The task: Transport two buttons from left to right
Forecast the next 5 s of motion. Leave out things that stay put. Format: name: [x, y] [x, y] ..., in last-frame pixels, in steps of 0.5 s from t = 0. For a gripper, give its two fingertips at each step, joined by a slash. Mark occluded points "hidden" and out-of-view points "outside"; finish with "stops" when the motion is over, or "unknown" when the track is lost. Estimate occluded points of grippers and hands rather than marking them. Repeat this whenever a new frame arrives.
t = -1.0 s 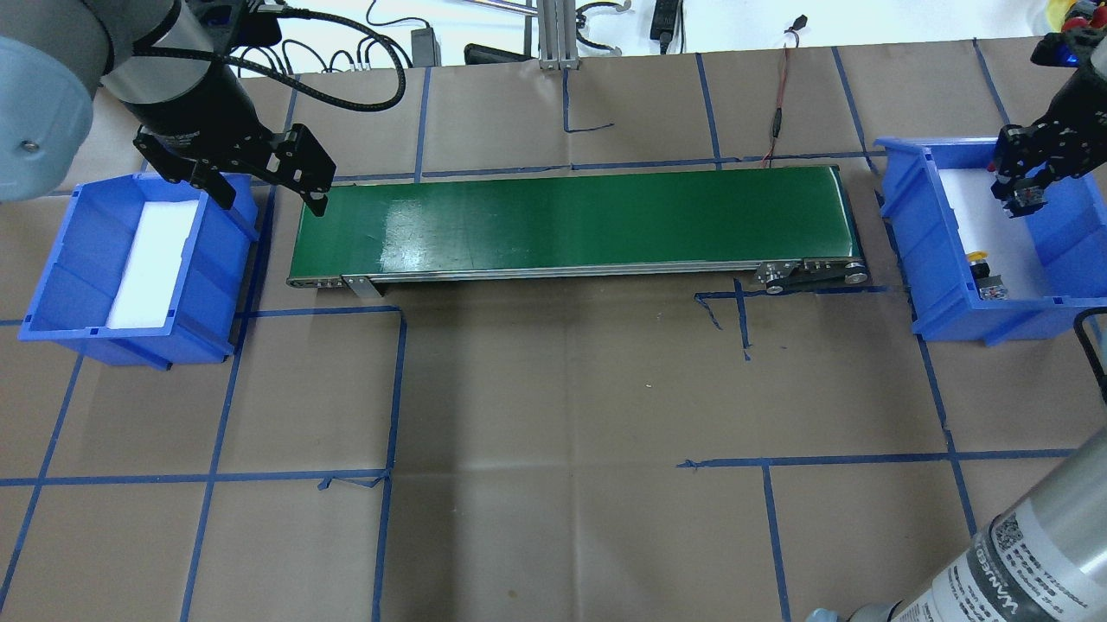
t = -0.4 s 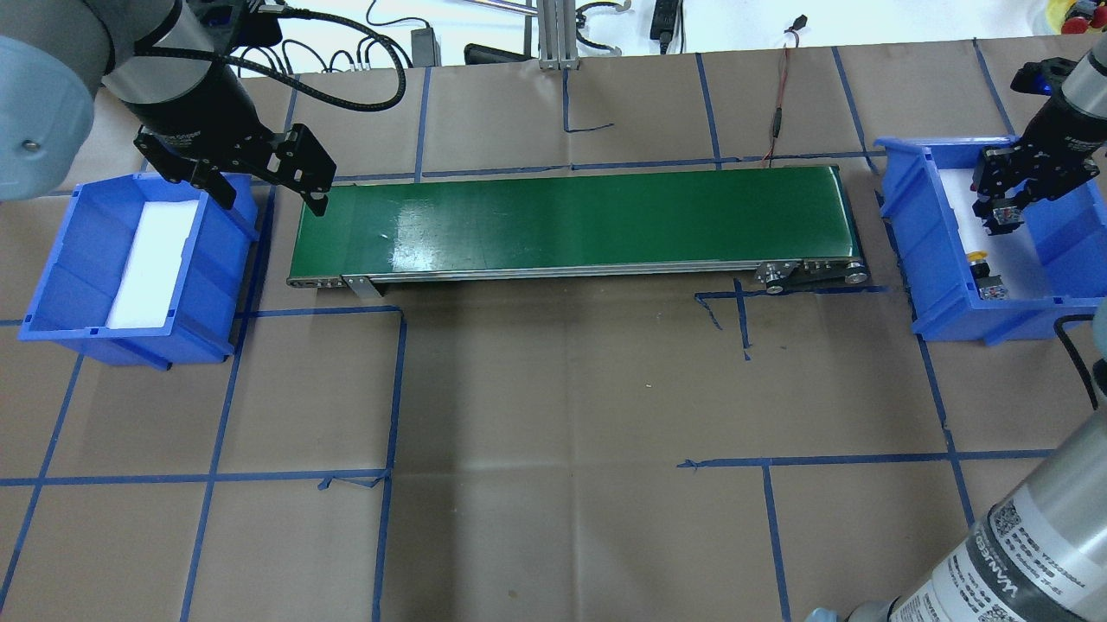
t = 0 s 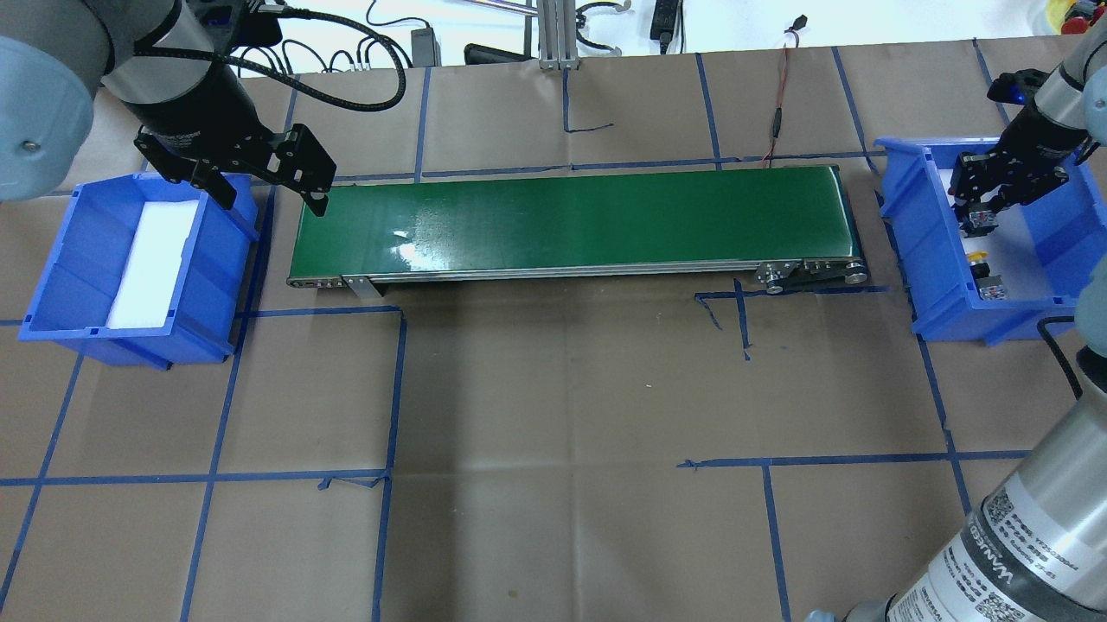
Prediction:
robot's right gripper: [959, 213]/[985, 216] [954, 205]/[987, 208] [954, 179]/[1017, 180] [993, 128]/[1069, 123] [909, 102]/[999, 101] [744, 148]/[836, 142] [741, 205]/[836, 198] [764, 220]/[860, 215] [763, 225]/[860, 220] [763, 242]/[860, 237] [762, 244]/[859, 239]

